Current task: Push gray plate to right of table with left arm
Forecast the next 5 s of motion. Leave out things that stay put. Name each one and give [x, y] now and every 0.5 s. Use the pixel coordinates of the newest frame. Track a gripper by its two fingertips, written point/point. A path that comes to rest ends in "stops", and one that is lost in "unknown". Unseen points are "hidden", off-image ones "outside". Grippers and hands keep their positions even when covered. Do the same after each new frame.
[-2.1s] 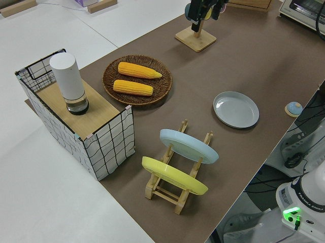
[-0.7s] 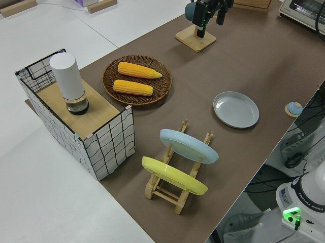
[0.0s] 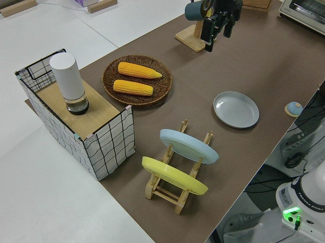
black robot gripper: [209, 51]/[227, 36] [213, 71]/[229, 56] [214, 88]/[230, 73] [215, 100]/[230, 86] [216, 111]/[231, 96] [217, 117]/[232, 103] [217, 122]/[232, 108] [217, 127]/[232, 113] [221, 124]/[230, 115] [225, 121]/[229, 116] [226, 120]/[229, 117]

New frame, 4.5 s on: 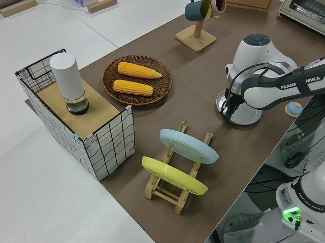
gray plate: [239, 106] [239, 106] [238, 106] [242, 100] [248, 91] [254, 81] [263, 72] [271, 63] [279, 55] stops
black robot gripper: [225, 120]/[229, 116] [226, 120]/[229, 117] [226, 120]/[229, 117] [231, 114]/[233, 111] [238, 104]/[240, 101] [246, 94]/[248, 91] [256, 84]/[258, 81] [267, 74]/[269, 71] [276, 66]/[278, 62] [276, 68]/[278, 64] [275, 70]/[279, 65]

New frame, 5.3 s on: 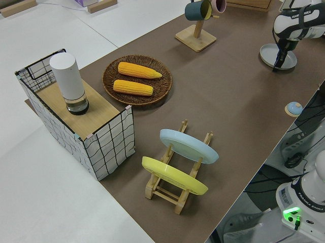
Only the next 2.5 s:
black robot gripper: [275, 71]/[279, 66] [273, 65]/[278, 59] [272, 58]/[276, 52] [255, 53]/[264, 44] [239, 48]/[252, 35] [219, 37]/[235, 25]

